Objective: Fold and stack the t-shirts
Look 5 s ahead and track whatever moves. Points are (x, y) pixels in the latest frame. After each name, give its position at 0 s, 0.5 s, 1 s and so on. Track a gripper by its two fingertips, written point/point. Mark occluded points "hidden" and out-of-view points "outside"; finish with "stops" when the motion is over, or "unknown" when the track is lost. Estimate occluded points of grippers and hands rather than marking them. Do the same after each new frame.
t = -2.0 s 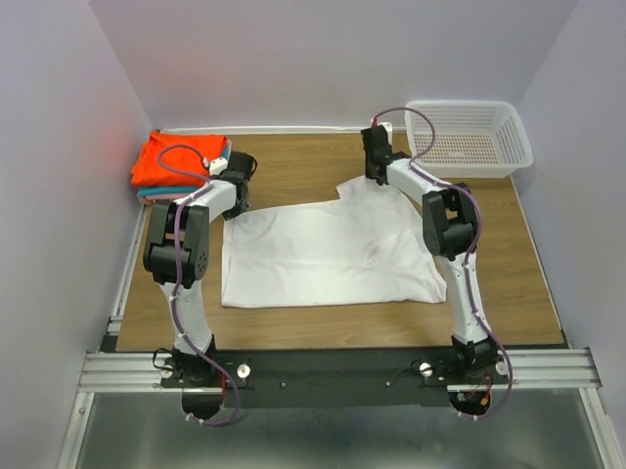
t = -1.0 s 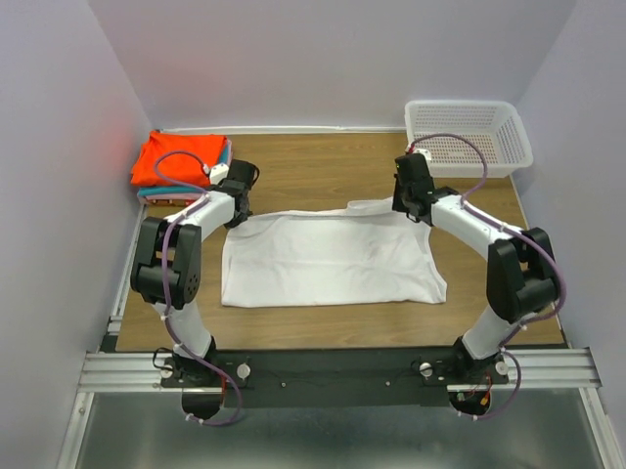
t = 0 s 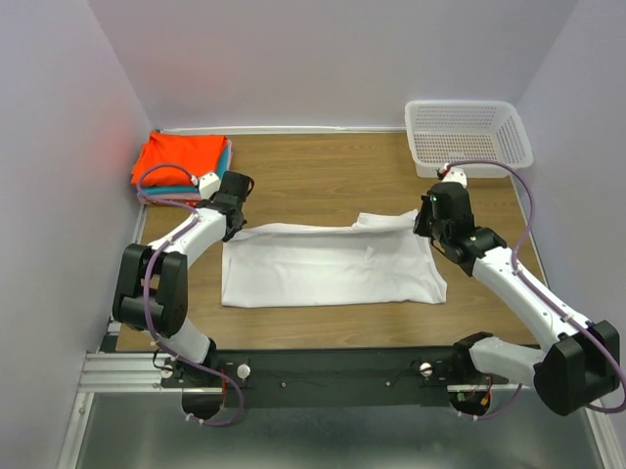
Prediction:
white t-shirt: (334, 263) (334, 267) (334, 267) (334, 267) (330, 268) (322, 272) (323, 274) (326, 274) (325, 271) (324, 263) (322, 241)
robot's left gripper: (227, 229)/(227, 229) (227, 246)/(227, 246) (203, 256)/(226, 237) (250, 229)/(277, 219) (251, 252)/(278, 243) (217, 271)/(243, 255) (209, 287)/(234, 269) (208, 262)/(235, 242) (264, 274)/(294, 269) (283, 284)/(313, 283) (315, 270)/(344, 270)
robot's right gripper: (418, 218)/(418, 218) (412, 249)/(412, 249) (396, 272)/(414, 277) (383, 258)/(410, 267) (385, 261)/(412, 271) (387, 264)/(415, 275) (393, 257)/(421, 269) (395, 246)/(424, 257) (384, 260)/(411, 271) (370, 218)/(397, 227) (335, 172)/(359, 174)

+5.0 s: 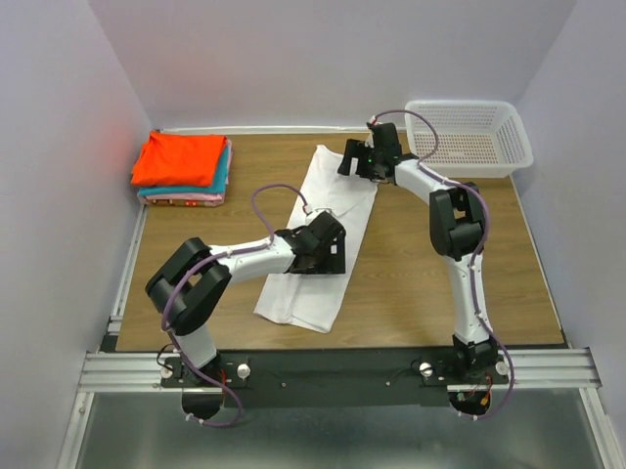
white t-shirt: (321, 241) (335, 237) (335, 237) (335, 237) (335, 237) (335, 237) (335, 240) (336, 243) (336, 241) (336, 222) (335, 213)
robot's left gripper: (312, 270)/(342, 270) (337, 264)/(367, 266) (324, 260)/(356, 262) (280, 320)/(309, 318) (295, 325)/(299, 324) (303, 324)/(303, 324) (302, 324)/(302, 324) (297, 330)/(297, 330) (310, 319)/(310, 319) (318, 258)/(318, 258) (309, 222)/(309, 222)
robot's right gripper: (337, 173)/(361, 176) (325, 166)/(346, 166) (343, 151)/(369, 152) (374, 223)/(402, 230) (379, 255)/(405, 263) (360, 302)/(385, 305) (368, 318)/(379, 320) (378, 325)/(378, 325) (372, 311)/(372, 311) (367, 262)/(367, 262) (364, 229)/(364, 229)

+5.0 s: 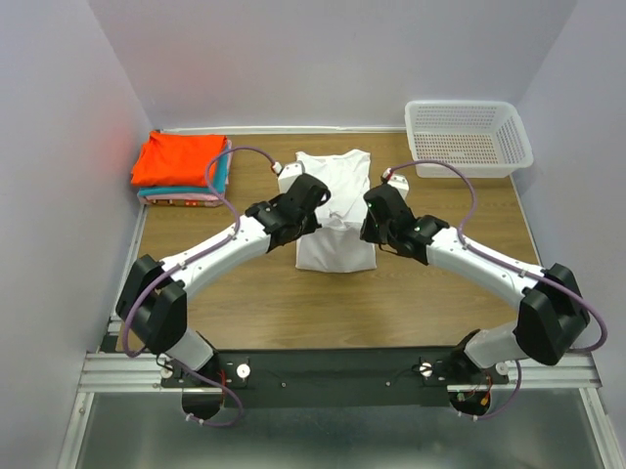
robot's left gripper: (309, 222)/(309, 222) (302, 208)/(302, 208) (305, 205)/(305, 205) (291, 209)/(318, 205) (274, 221)/(305, 214) (250, 259)/(280, 249) (250, 269)/(280, 259) (267, 263)/(294, 256) (287, 261)/(301, 258) (303, 258)/(303, 258) (303, 258)/(303, 258)
robot's right gripper: (364, 229)/(364, 229) (366, 217)/(366, 217) (366, 215)/(366, 215) (352, 211)/(378, 217) (329, 229)/(354, 232) (285, 230)/(306, 229) (283, 206)/(305, 207) (288, 197)/(310, 197) (343, 194)/(370, 199) (370, 225)/(398, 234) (370, 253)/(393, 260)

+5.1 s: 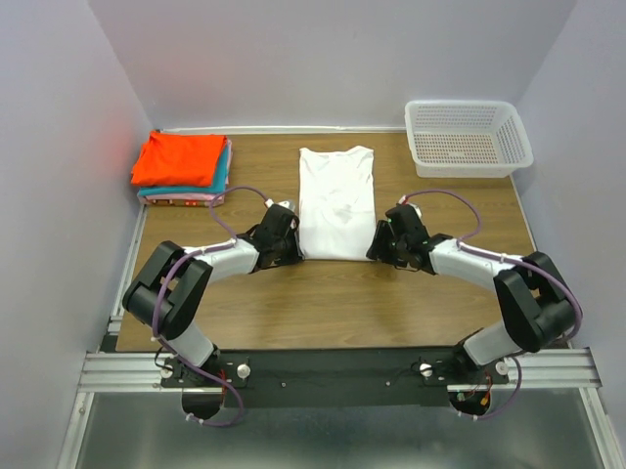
white t-shirt: (337, 206) (339, 209) (334, 244) (328, 271) (327, 259) (327, 239) (327, 234) (324, 232) (323, 226) (322, 223) (326, 219)
robot's left gripper: (303, 258)/(303, 258) (303, 258)/(303, 258) (307, 313)/(307, 313) (312, 346)/(312, 346) (321, 311)/(321, 311) (302, 263)/(302, 263) (286, 230)/(286, 230) (277, 213)/(277, 213) (278, 204)/(278, 204) (277, 201)/(277, 201) (272, 194)/(287, 190)
robot's right gripper: (368, 254)/(385, 259) (370, 260)/(370, 260) (372, 298)/(372, 298) (378, 318)/(378, 318) (378, 279)/(378, 279) (376, 238)/(376, 238) (362, 208)/(362, 208) (352, 197)/(352, 197) (353, 193)/(353, 193) (349, 191)/(349, 191) (354, 189)/(354, 189)

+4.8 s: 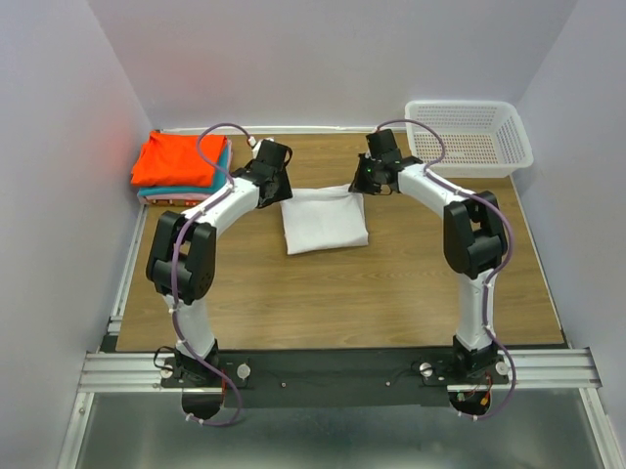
white t-shirt: (325, 220) (327, 217) (328, 216) (328, 216) (329, 217) (328, 217) (329, 217) (332, 226) (336, 237) (339, 241) (339, 241)
robot's left gripper: (271, 197)/(285, 194) (271, 196)/(288, 192) (293, 191)/(310, 190) (301, 204)/(317, 203) (305, 203)/(320, 204) (299, 170)/(326, 171) (300, 180)/(326, 181) (298, 209)/(323, 209) (298, 228)/(326, 229) (288, 244)/(316, 241) (296, 234)/(320, 233)
robot's right gripper: (351, 190)/(351, 190) (348, 187)/(373, 195) (340, 191)/(363, 200) (342, 235)/(363, 246) (345, 234)/(366, 243) (340, 193)/(361, 198) (331, 182)/(352, 190) (334, 194)/(353, 202) (348, 212)/(370, 218) (378, 229)/(402, 235) (385, 231)/(410, 238)

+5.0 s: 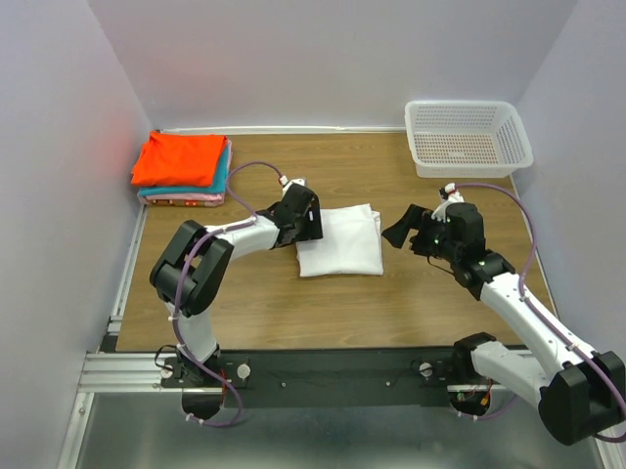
white t-shirt: (339, 241) (347, 239) (321, 234) (259, 197) (222, 149) (205, 134) (190, 132) (183, 141) (181, 149) (179, 153) (178, 155)
robot's left gripper: (295, 235)/(319, 233) (322, 232)/(322, 232) (299, 228)/(299, 228) (248, 175)/(248, 175) (224, 134)/(224, 134) (211, 120)/(211, 120) (193, 113)/(193, 113) (181, 118)/(181, 118) (171, 122)/(171, 122) (148, 114)/(175, 129) (147, 80)/(185, 88)
robot's right gripper: (385, 231)/(410, 238) (392, 229)/(419, 236) (400, 228)/(429, 235) (402, 229)/(431, 235) (402, 232)/(432, 239) (404, 233)/(435, 241) (405, 237)/(436, 244) (404, 237)/(434, 245) (400, 237)/(430, 244) (399, 235)/(429, 241) (400, 227)/(431, 233)

